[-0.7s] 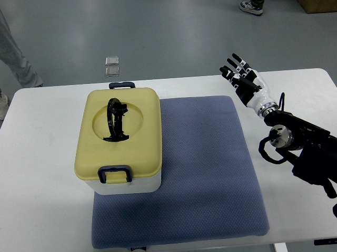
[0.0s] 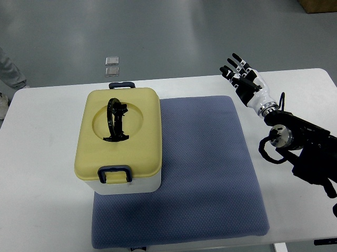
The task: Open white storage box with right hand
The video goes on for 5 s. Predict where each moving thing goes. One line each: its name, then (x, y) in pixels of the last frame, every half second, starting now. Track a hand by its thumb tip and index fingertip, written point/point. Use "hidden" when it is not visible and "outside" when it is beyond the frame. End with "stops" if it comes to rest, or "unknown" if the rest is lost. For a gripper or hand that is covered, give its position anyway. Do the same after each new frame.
white and black robot hand: (223, 75)/(221, 69) (222, 68)/(219, 62) (220, 61)/(218, 56) (188, 44)/(193, 29) (142, 42)/(127, 12) (124, 97)/(70, 71) (124, 125)/(78, 124) (128, 122)/(91, 123) (131, 120)/(103, 123) (127, 122)/(110, 127) (124, 121)/(113, 129)

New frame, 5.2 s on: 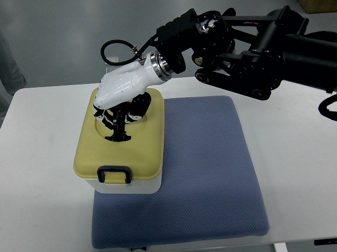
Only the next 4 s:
yellow lid with black handle: (120, 132) (127, 118) (171, 113) (216, 109) (219, 119) (211, 133) (208, 139) stops
white and black robot hand: (124, 121)/(113, 129) (129, 103)/(115, 109) (175, 98)/(162, 102) (222, 93)/(209, 95) (225, 106)/(211, 108) (217, 124)/(202, 125) (216, 117)/(203, 117) (220, 94)/(210, 91) (224, 72)/(217, 65)

